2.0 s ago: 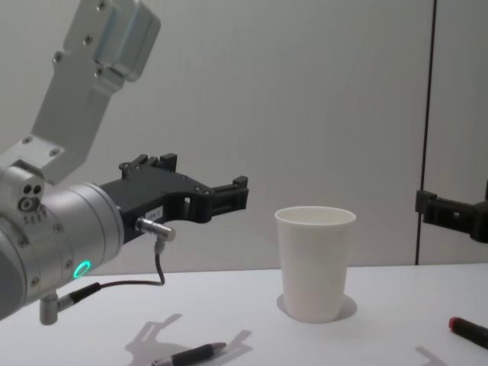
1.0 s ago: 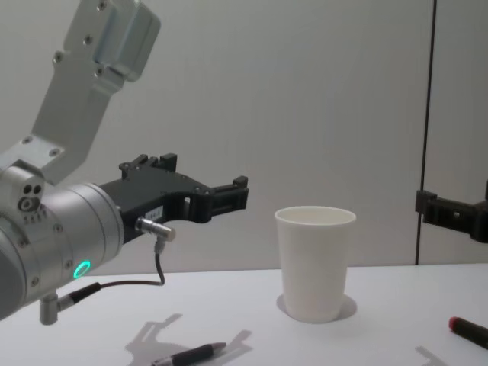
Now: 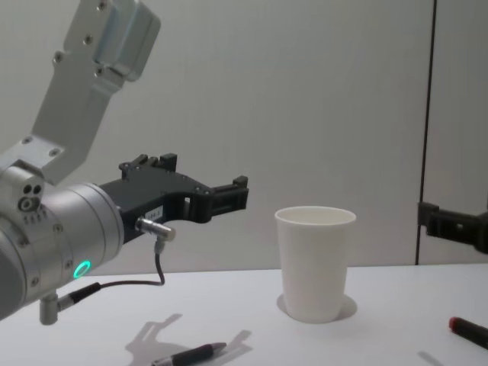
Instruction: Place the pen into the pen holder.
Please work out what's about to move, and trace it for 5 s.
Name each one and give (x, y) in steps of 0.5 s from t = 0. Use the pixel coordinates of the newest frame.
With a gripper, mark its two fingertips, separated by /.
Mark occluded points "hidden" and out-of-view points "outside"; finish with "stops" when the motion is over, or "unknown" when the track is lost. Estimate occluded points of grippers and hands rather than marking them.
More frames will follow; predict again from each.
right gripper: (425, 213)/(486, 202) (469, 225)/(486, 213) outside outside outside outside outside outside (477, 356)/(486, 329) (456, 353)/(486, 327) (452, 350)/(486, 324)

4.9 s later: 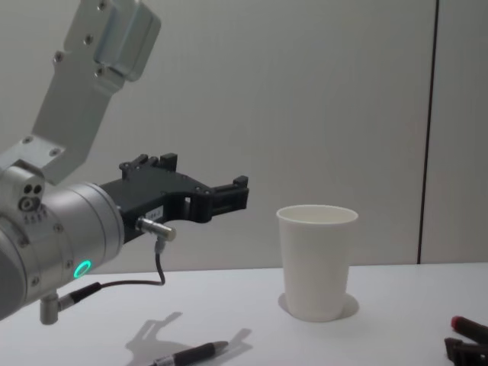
black and silver ballpoint pen: (175, 358) (182, 362) (184, 364) (177, 361) stops
white paper cup: (316, 261) (323, 265) (324, 267) (317, 264) stops
right gripper: (451, 349)/(486, 323) (459, 355)/(486, 329) (471, 356)/(486, 330) (475, 351)/(486, 325) (475, 349)/(486, 323) (476, 350)/(486, 324) (476, 350)/(486, 324) (478, 350)/(486, 325) (480, 349)/(486, 326) (483, 348)/(486, 328) (486, 348)/(486, 340)

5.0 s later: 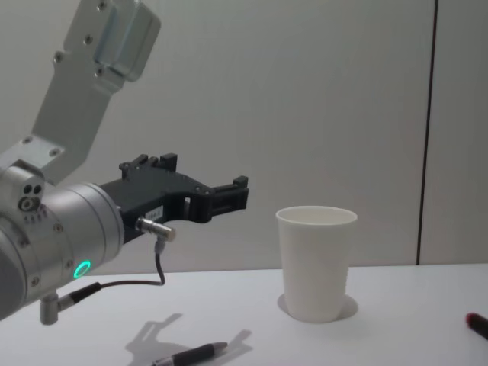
black marker with red ends: (486, 332) (486, 331) (486, 286) (460, 247) (434, 208) (397, 182) (364, 166) (345, 156) (326, 147) (309, 144) (295, 150)
right gripper: (486, 348)/(486, 340) (486, 347)/(486, 339) (486, 300)/(486, 293) (451, 250)/(458, 244) (414, 199)/(429, 194) (373, 168)/(391, 164) (341, 152)/(358, 147) (322, 144)/(339, 138) (306, 136)/(322, 129) (292, 134)/(308, 127) (278, 139)/(294, 131)

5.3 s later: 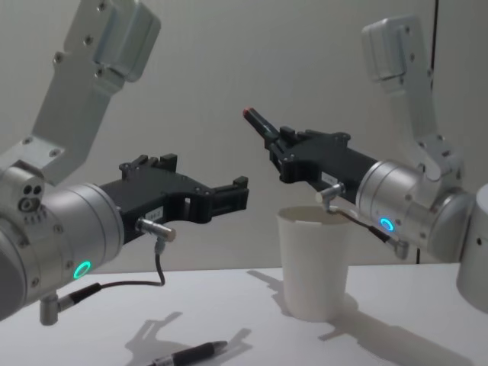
black marker with red ends: (286, 156) (283, 160) (282, 161) (288, 181) (294, 200) (298, 217) (299, 225) (298, 231) stops
right gripper: (269, 143)/(285, 135) (267, 148)/(283, 140) (266, 149)/(283, 141) (258, 148)/(288, 135) (251, 146)/(293, 130) (252, 144)/(306, 125) (291, 140)/(348, 123) (328, 140)/(390, 124) (352, 150)/(416, 135) (388, 173)/(455, 160) (408, 188)/(474, 176)

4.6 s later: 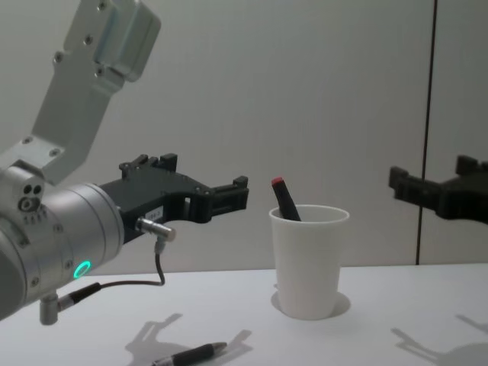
left gripper: (171, 162)/(242, 187) (171, 162)/(242, 187) (171, 162)/(242, 187) (165, 169)/(235, 193) (127, 202)/(193, 229) (107, 242)/(168, 275) (105, 290)/(161, 327) (111, 319)/(166, 352) (118, 333)/(175, 360) (124, 346)/(181, 364) (124, 348)/(181, 364)
right gripper: (396, 178)/(464, 165) (411, 191)/(477, 179) (422, 201)/(486, 190) stops

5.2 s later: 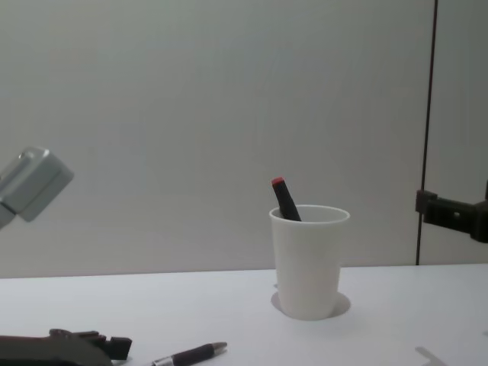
black and silver ballpoint pen: (174, 360) (174, 360) (174, 360) (174, 360) (174, 360) (174, 360) (170, 361) (170, 361) (151, 337) (142, 243) (172, 156)
left gripper: (124, 348)/(181, 364) (125, 349)/(182, 364) (125, 350)/(183, 364) (127, 352)/(184, 364) (128, 352)/(185, 364) (135, 356)/(180, 364) (144, 363)/(163, 364) (147, 362)/(158, 364) (144, 328)/(155, 336) (139, 233)/(151, 238) (165, 148)/(178, 151)

